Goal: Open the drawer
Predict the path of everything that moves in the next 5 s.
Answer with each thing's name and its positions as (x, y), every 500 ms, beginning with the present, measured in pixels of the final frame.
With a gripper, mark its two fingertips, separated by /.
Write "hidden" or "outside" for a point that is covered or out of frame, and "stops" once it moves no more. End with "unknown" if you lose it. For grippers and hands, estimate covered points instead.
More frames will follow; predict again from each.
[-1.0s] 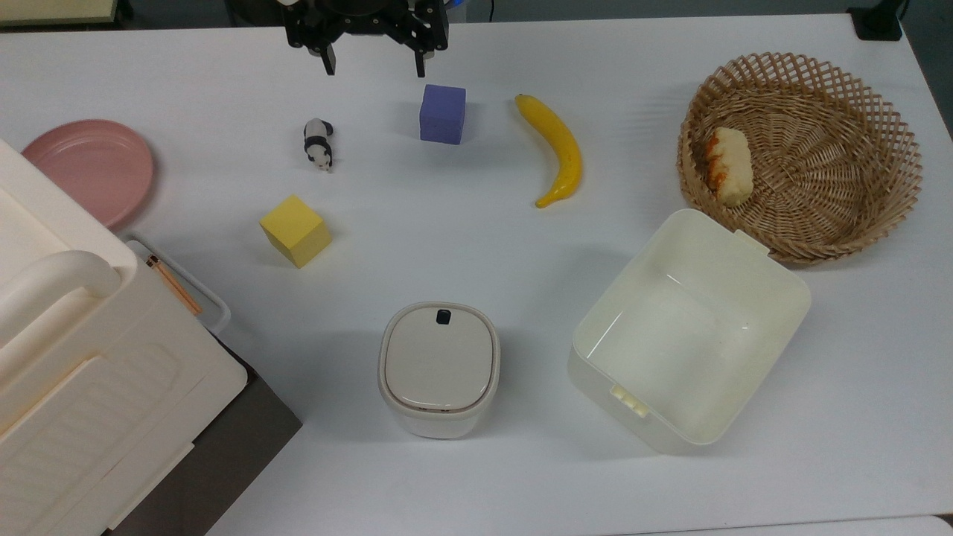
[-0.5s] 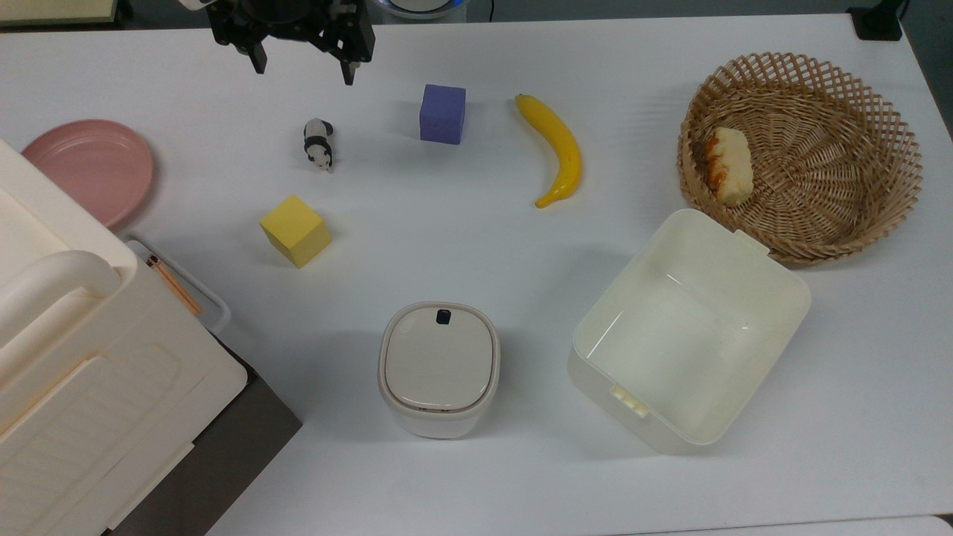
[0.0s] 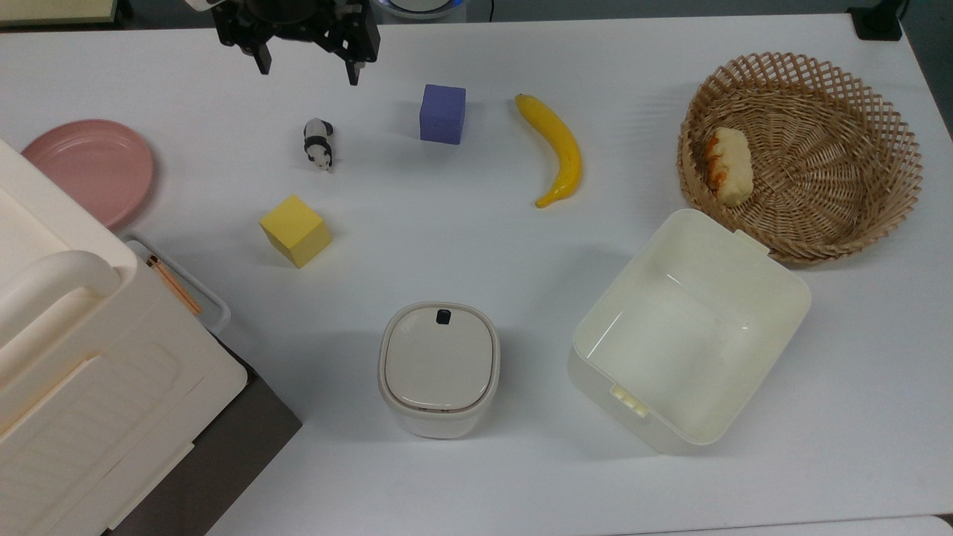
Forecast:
wooden drawer with white handle: (104, 344) (104, 344) (104, 344) (104, 344) (104, 344) (104, 344) (104, 344) (104, 344) (104, 344) (127, 326) (180, 282)
gripper: (271, 69)/(352, 78) (274, 69)/(355, 79) (294, 88)/(375, 89) (282, 117)/(358, 86) (257, 157)/(328, 122) (189, 244)/(256, 220) (176, 282)/(219, 267) (183, 287)/(217, 273) (184, 286)/(195, 282) (198, 278)/(208, 274) (263, 226)/(272, 223)

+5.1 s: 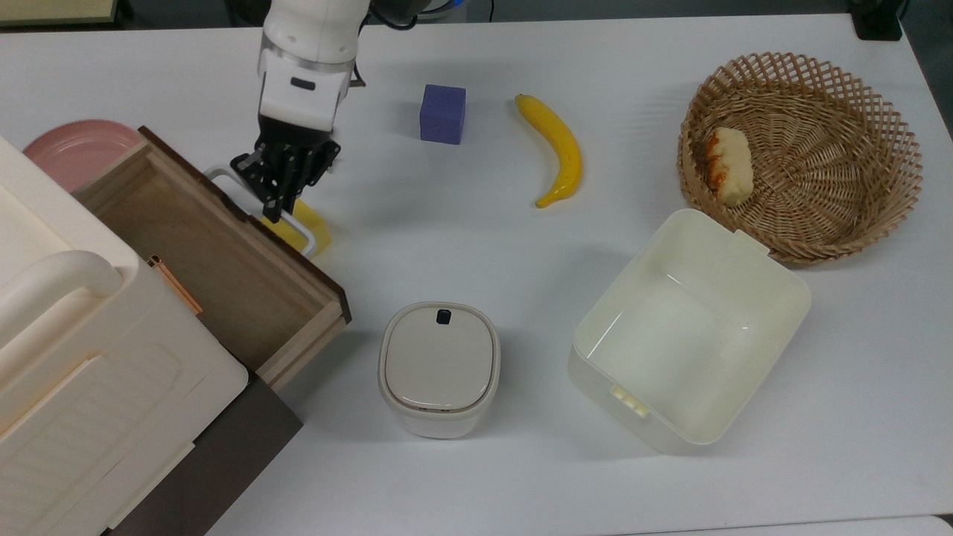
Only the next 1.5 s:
gripper: (271, 220)/(280, 217) (286, 214)/(308, 207) (266, 199)/(334, 188) (345, 99)/(426, 102)

